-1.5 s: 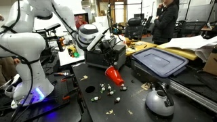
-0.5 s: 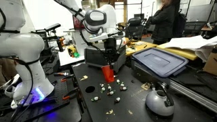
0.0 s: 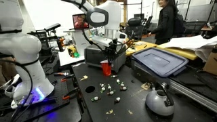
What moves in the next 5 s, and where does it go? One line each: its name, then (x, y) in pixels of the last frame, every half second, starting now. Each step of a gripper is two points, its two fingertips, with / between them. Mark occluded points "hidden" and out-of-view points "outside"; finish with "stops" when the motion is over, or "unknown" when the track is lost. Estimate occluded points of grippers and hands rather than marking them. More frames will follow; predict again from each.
red plastic cup: (106, 68) (113, 68) (120, 67) (125, 68) (127, 70) (127, 72) (127, 76) (130, 76) (134, 76) (136, 77) (137, 77)
gripper: (110, 65)/(110, 65) (114, 62)/(114, 62) (123, 65)/(123, 65) (131, 67)/(131, 67) (132, 68)/(131, 68) (132, 70)/(132, 70) (132, 75)/(131, 75) (134, 77)/(133, 76) (138, 75)/(138, 75) (141, 77)/(140, 76) (142, 76)/(142, 76)

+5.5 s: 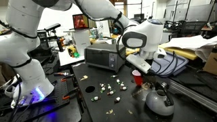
gripper: (142, 77)/(142, 77) (142, 79)/(142, 78) (143, 81)/(140, 79) (146, 82)/(137, 75) (145, 76)/(135, 69) (136, 67)/(125, 60) (126, 63)/(115, 57) (118, 57)/(106, 51) (113, 55)/(101, 49) (113, 52)/(102, 48) (115, 50)/(104, 48)

